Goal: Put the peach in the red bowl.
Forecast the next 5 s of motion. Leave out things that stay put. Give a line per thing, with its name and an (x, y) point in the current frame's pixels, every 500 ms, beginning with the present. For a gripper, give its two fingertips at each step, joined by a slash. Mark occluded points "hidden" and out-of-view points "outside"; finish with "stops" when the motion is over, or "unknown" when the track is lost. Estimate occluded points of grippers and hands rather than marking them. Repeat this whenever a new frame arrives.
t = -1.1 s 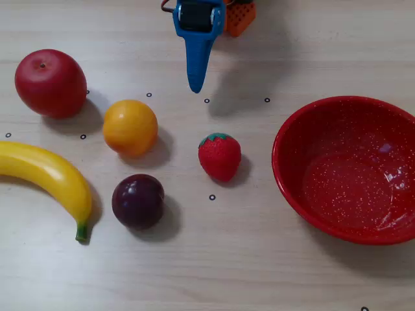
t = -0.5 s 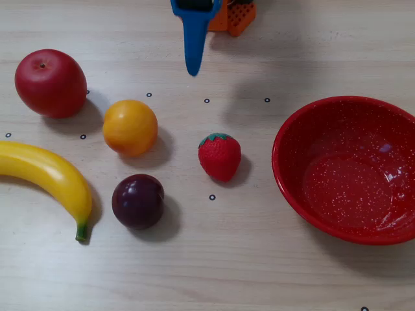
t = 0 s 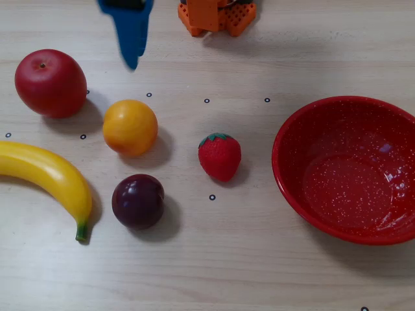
yellow-orange peach: (130, 128) (130, 128) (130, 128) (131, 127) (131, 124) (121, 106) (149, 52) (354, 33) (348, 141) (365, 169) (374, 151)
blue robot gripper: (132, 68)/(141, 54) (129, 104)/(136, 76) (126, 139)/(132, 98) (127, 160)/(129, 111) (134, 158)/(128, 111) (124, 139)/(122, 93) (159, 79)/(151, 41) (403, 44)/(331, 24) (388, 148)/(325, 102) (333, 102)/(291, 79) (229, 51)/(229, 47)

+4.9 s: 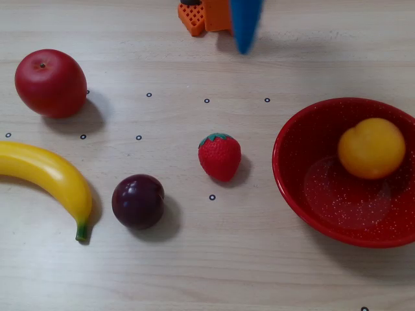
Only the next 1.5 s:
yellow-orange peach: (372, 148) (382, 165) (390, 185) (389, 180)
blue robot gripper: (243, 52)/(242, 48) (206, 60)/(206, 56) (199, 83)/(200, 80) (200, 89)/(200, 85)

